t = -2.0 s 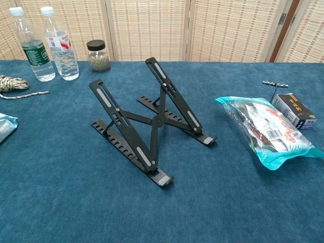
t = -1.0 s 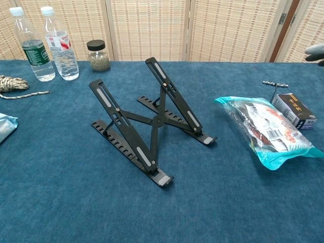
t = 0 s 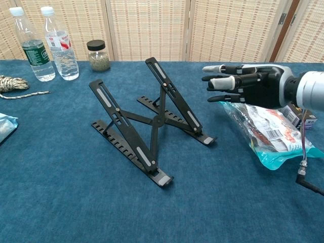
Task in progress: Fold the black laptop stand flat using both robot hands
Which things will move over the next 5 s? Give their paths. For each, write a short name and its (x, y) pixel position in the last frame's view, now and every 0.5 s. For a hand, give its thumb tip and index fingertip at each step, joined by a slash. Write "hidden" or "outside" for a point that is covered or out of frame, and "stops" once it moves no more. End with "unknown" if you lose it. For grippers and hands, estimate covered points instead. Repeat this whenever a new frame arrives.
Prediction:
black laptop stand: (151, 123) (149, 124) (141, 130) (136, 142) (140, 145) (140, 145) (140, 145) (139, 144) (141, 150) (144, 155) (144, 156)
right robot hand: (209, 84)/(203, 69) (184, 92)/(185, 79) (170, 96)/(174, 88) (174, 103)/(176, 96) (190, 90)/(192, 81) (172, 74)/(176, 68) (166, 70)/(169, 68) (175, 62)/(170, 62) (193, 69)/(172, 65) (203, 83)/(172, 72) (199, 98)/(168, 81)

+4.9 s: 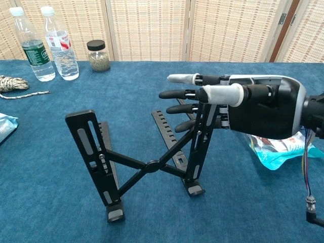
left robot hand: outside outside outside outside (6, 171)/(50, 114) (20, 203)/(73, 147) (34, 217)/(91, 156) (43, 233)/(103, 170) (44, 242)/(107, 178) (31, 207)/(86, 144) (0, 152)/(22, 97)
right robot hand: (199, 95)/(168, 78) (198, 111)/(169, 93) (202, 122)/(173, 104) (216, 86)/(184, 76) (237, 19)/(208, 26) (237, 28)/(209, 34) (244, 33)/(216, 38) (250, 41)/(220, 44) (252, 44)/(222, 46) (242, 65)/(215, 51) (225, 107)/(206, 71)

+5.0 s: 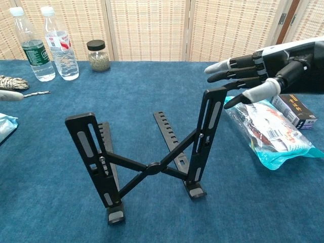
black laptop stand: (145, 156) (145, 156) (141, 149) (141, 151) (144, 161) (144, 161) (144, 161) (143, 161) (141, 161) (135, 159) (129, 158)
left robot hand: (0, 152)/(22, 97) (0, 147)/(11, 92) outside outside (20, 135)/(58, 88) (58, 135)/(89, 91) (75, 142)/(102, 101) (78, 146)/(103, 106) (83, 151)/(106, 110) (87, 154)/(109, 114) (91, 154)/(111, 115)
right robot hand: (225, 107)/(206, 71) (222, 112)/(199, 78) (205, 91)/(191, 58) (197, 90)/(180, 46) (206, 126)/(167, 66) (213, 157)/(162, 103) (212, 168)/(165, 117) (200, 169)/(157, 118) (191, 170)/(150, 119) (184, 170)/(144, 119) (174, 171)/(134, 119)

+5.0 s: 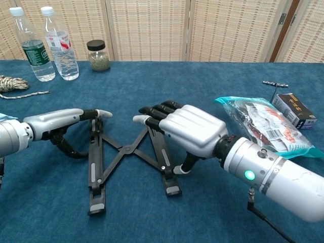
black laptop stand: (129, 157) (129, 155) (127, 152) (126, 150) (125, 149) (125, 149) (125, 149) (124, 149) (121, 149) (116, 149) (113, 146)
left robot hand: (91, 154)/(111, 115) (98, 154)/(118, 116) (101, 157)/(126, 117) (95, 154)/(121, 113) (63, 144)/(88, 103) (34, 141)/(56, 98) (27, 142)/(48, 98) (23, 141)/(43, 97) (23, 140)/(42, 97) (23, 141)/(42, 98) (26, 141)/(45, 96)
right robot hand: (174, 171)/(134, 119) (166, 170)/(126, 118) (158, 167)/(118, 115) (153, 164)/(111, 113) (158, 163)/(106, 118) (163, 162)/(101, 132) (161, 162)/(99, 143) (151, 166)/(90, 153) (147, 166)/(88, 156) (132, 162)/(79, 151) (126, 158)/(76, 146)

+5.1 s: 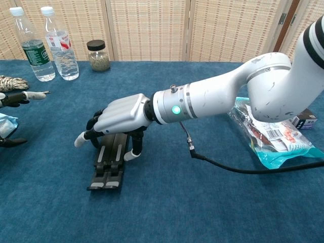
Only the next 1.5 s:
left robot hand: (27, 141)/(46, 96) (25, 126)/(43, 80) outside outside
right robot hand: (125, 158)/(75, 145) (140, 136)/(92, 109) (248, 110)/(216, 68) outside

